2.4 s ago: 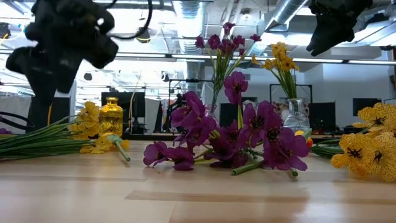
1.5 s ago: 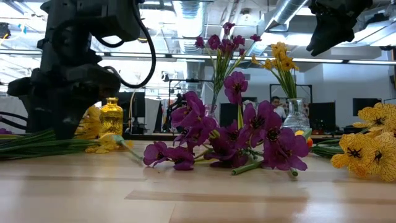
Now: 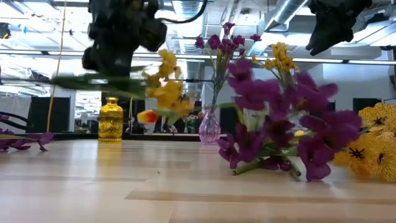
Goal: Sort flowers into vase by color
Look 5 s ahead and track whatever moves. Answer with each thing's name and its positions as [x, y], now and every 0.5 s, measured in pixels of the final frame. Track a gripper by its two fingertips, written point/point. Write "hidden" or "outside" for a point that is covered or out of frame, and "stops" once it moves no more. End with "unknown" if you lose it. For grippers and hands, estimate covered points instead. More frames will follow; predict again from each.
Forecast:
yellow flower bunch: [127, 85] [179, 48] [224, 18] [234, 16] [234, 22] [233, 22] [235, 20] [249, 15] [282, 17] [301, 27] [307, 32]
orange tulip: [170, 113] [170, 130] [170, 143] stops
purple flower bunch: [286, 123] [265, 128] [247, 133] stops
robot's left gripper: [121, 89]/[122, 88] [166, 45]/[166, 44] outside outside outside outside outside outside outside stops
robot's right gripper: [307, 49]/[312, 55] [304, 43]/[308, 52] [294, 12]/[292, 25] outside outside outside outside outside outside [296, 9]/[297, 10] [301, 18]/[302, 18]

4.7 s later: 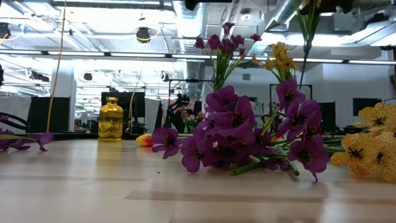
yellow flower bunch: [309, 31] [306, 32] [301, 35] [299, 43] [295, 50] [294, 54] [293, 58] [293, 63] [296, 65] [299, 66] [303, 67]
robot's left gripper: outside outside outside outside outside outside [231, 0]/outside outside outside [229, 0]/outside [196, 22]/[203, 9]
robot's right gripper: [301, 13]/[302, 13] [302, 25]/[303, 25] [298, 25]/[299, 26] [295, 37]/[296, 37] [290, 44]/[292, 44] [289, 43]/[292, 43] [286, 43]/[295, 44] [298, 55]/[310, 56] [304, 55]/[315, 58] [308, 42]/[318, 47] [325, 40]/[331, 51]

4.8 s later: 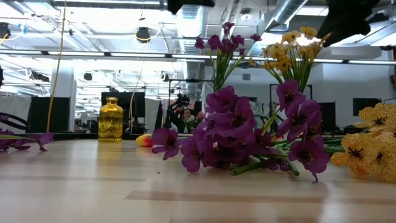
orange tulip: [170, 143] [170, 143] [170, 143] [170, 143] [170, 143] [171, 142] [173, 137] [177, 108] [172, 69] [147, 42] [133, 37]
purple flower bunch: [247, 133] [247, 133] [247, 133] [247, 133] [247, 133] [244, 133] [208, 133] [147, 130] [155, 130] stops
robot's left gripper: [212, 5]/outside [169, 42]/[180, 30] [144, 78]/[159, 70] [149, 111]/[165, 102] [155, 134]/[171, 125] [164, 149]/[180, 140] [171, 145]/[172, 144] [186, 119]/[187, 118] [182, 56]/[183, 56] [151, 26]/[151, 26] [138, 28]/[139, 28]
robot's right gripper: [317, 39]/[324, 47] [333, 41]/[338, 52] [343, 52]/[349, 62] stops

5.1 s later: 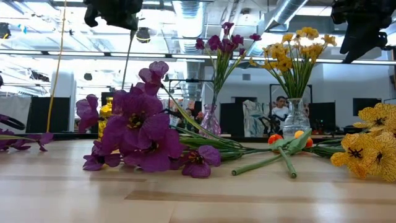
orange tulip: [131, 37] [123, 38] [121, 42] [122, 43] [123, 48] [124, 52] [123, 56] [123, 60] [123, 64] [123, 69] [123, 69]
robot's left gripper: [137, 30]/[137, 30] [128, 28]/[128, 28] [127, 36]/[127, 36] [127, 38]/[128, 38] [128, 40]/[128, 40] [136, 52]/[136, 52] [138, 53]/[138, 53] [129, 56]/[129, 56] [130, 58]/[130, 58] [128, 58]/[132, 59] [126, 55]/[132, 56]

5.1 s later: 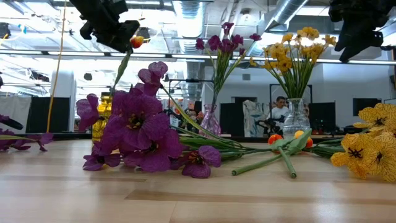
purple flower bunch: [155, 130] [155, 130] [155, 130] [155, 130] [155, 130] [155, 130] [155, 130] [161, 129] [177, 100] [208, 39] [240, 16]
orange tulip: [283, 152] [283, 152] [283, 152] [283, 152] [283, 152] [283, 152] [283, 152] [295, 153] [306, 126] [302, 79] [293, 91]
orange tulip: [285, 151] [285, 151] [285, 151] [285, 151] [285, 151] [285, 151] [285, 151] [296, 151] [309, 151] [314, 151] [316, 151]
robot's left gripper: [126, 53]/[132, 54] [121, 44]/[126, 41] [121, 42]/[123, 38] [121, 42]/[124, 37] [125, 48]/[128, 44] [139, 57]/[141, 52] [148, 42]/[149, 35] [146, 31]/[146, 22] [147, 24]/[146, 14] stops
robot's right gripper: [336, 51]/[342, 62] [332, 49]/[338, 59] [317, 23]/[315, 41] [298, 21]/[284, 38] [269, 60]/[250, 68] [244, 106]/[227, 105] [239, 152]/[221, 143] [233, 153]/[227, 151] [237, 131]/[234, 131] [242, 52]/[240, 53] [231, 1]/[230, 3]

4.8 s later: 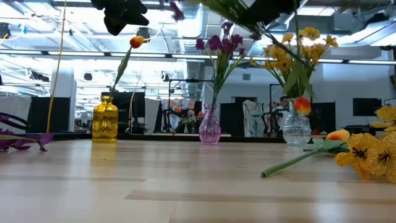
purple flower bunch: [230, 14] [254, 19] [250, 15] [247, 15] [245, 17] [243, 20] [231, 21] [220, 22] stops
orange tulip: [299, 71] [284, 121] [291, 137] [294, 143] stops
robot's left gripper: [147, 23]/[146, 13] [153, 15]/[151, 5] outside outside outside outside outside outside outside outside outside
robot's right gripper: [243, 20]/[241, 22] outside outside outside outside outside outside outside outside outside outside

